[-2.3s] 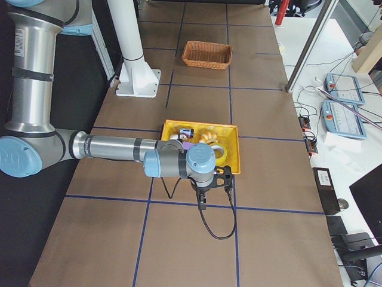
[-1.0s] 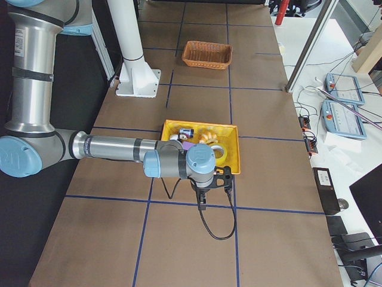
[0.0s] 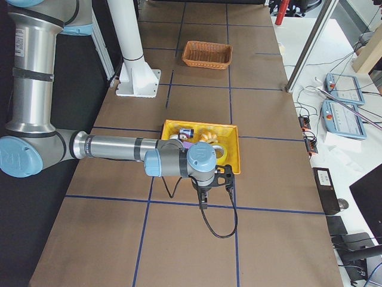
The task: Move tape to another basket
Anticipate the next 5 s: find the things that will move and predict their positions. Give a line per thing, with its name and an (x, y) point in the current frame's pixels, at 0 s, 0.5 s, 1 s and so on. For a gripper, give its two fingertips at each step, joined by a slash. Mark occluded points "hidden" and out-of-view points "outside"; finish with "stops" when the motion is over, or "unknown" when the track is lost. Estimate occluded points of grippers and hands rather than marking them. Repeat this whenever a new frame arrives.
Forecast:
yellow tape roll: (216, 154) hidden hidden (216, 154) (216, 154) (216, 154) (216, 154) (216, 154) (218, 152) (220, 136) (222, 109)
robot's right gripper: (203, 182)/(204, 203) (213, 172)/(216, 193) (219, 153)/(223, 171) (222, 141)/(223, 158) (219, 147)/(220, 163) (216, 149)/(218, 164) (214, 151)/(215, 166) (213, 154)/(214, 167) (215, 159)/(216, 162) (223, 147)/(223, 151) (230, 116)/(229, 119)

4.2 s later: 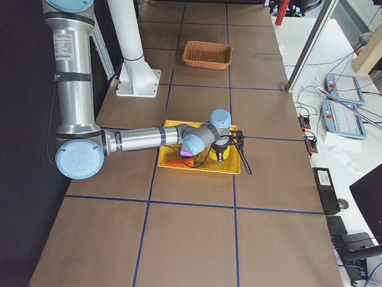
yellow tape roll: (219, 151) (221, 124) (223, 96) (221, 76) (214, 62) (204, 50) (195, 44) (188, 41) (182, 38) stops
robot's left gripper: outside outside outside/(218, 1) (222, 13)/(223, 14) (222, 23)/(225, 21) (214, 32)/(219, 23) (204, 33)/(210, 20) (194, 36)/(202, 23) (189, 39)/(198, 26) stops
robot's right gripper: (219, 156)/(219, 159) (228, 135)/(228, 138) (226, 103)/(226, 106) (219, 82)/(218, 85) (212, 68)/(211, 71) (201, 56)/(200, 59) (192, 46)/(191, 49) (183, 46)/(182, 48) stops

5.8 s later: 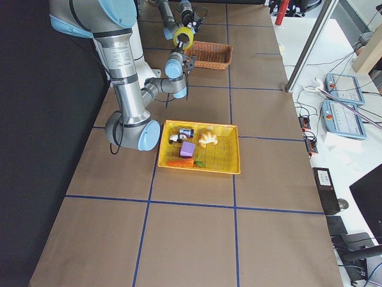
yellow tape roll: (183, 38) (185, 39) (188, 39) (194, 39) (200, 39) (205, 42) (208, 46) (210, 48) (210, 51) (210, 54) (209, 56)
robot's left gripper: (189, 36)/(195, 27) (191, 34)/(193, 31) (190, 32)/(191, 29) (192, 27)/(194, 24) (203, 31)/(205, 28) (209, 41)/(210, 39) (211, 45)/(212, 44) (212, 47)/(213, 48) (212, 51)/(212, 52) (209, 55)/(209, 56) (208, 48)/(209, 53)
robot's right gripper: (181, 44)/(179, 51) (181, 41)/(177, 55) (182, 41)/(177, 55) (183, 42)/(178, 56) (197, 49)/(195, 65) (219, 66)/(220, 82) (232, 90)/(233, 104) (239, 110)/(243, 123) (239, 123)/(245, 138) (233, 136)/(239, 153) (219, 162)/(225, 181)

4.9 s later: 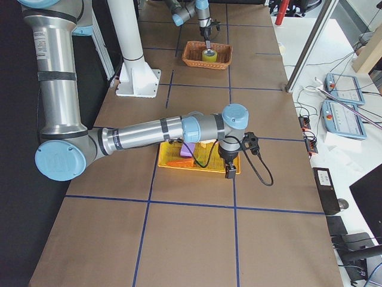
robot's left gripper: (209, 50)/(209, 54) (211, 37)/(211, 43) (217, 18)/(216, 23) (220, 2)/(218, 7) outside/(215, 1) outside stops
robot's right gripper: (222, 158)/(227, 176) (206, 184)/(210, 205) (205, 192)/(208, 214) (205, 192)/(208, 214) (207, 188)/(208, 210) (208, 186)/(210, 208) (208, 186)/(210, 208) stops

